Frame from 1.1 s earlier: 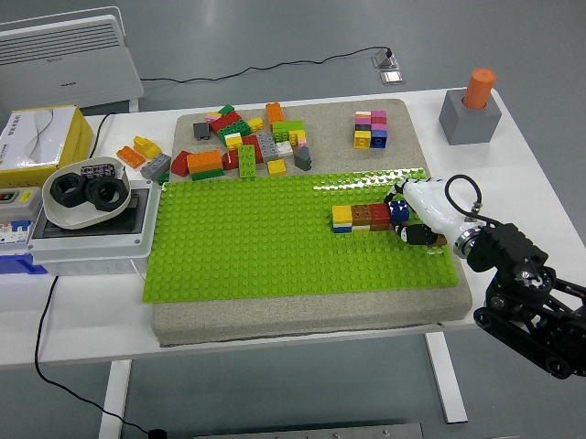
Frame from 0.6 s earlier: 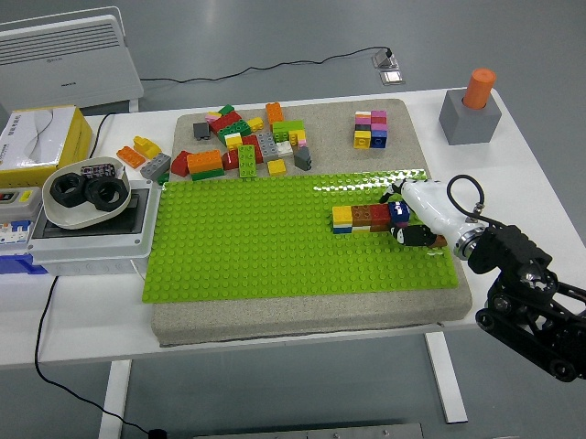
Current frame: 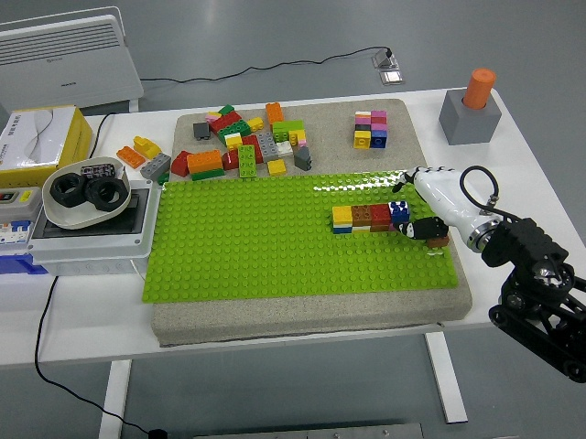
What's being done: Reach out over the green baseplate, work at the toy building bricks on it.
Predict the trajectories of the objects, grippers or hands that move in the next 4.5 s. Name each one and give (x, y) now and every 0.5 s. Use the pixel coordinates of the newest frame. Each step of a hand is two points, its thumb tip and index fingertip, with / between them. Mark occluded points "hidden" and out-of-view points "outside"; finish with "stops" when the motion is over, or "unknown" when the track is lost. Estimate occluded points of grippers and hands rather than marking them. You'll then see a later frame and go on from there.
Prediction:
white and black robot hand: (394, 226)/(394, 191) (381, 236)/(397, 196) (380, 242)/(397, 204) (380, 246)/(397, 209) (378, 247)/(396, 210) (379, 248)/(397, 211) (379, 245)/(397, 209) (386, 228)/(404, 195) (400, 197)/(421, 170) (450, 155)/(471, 134)

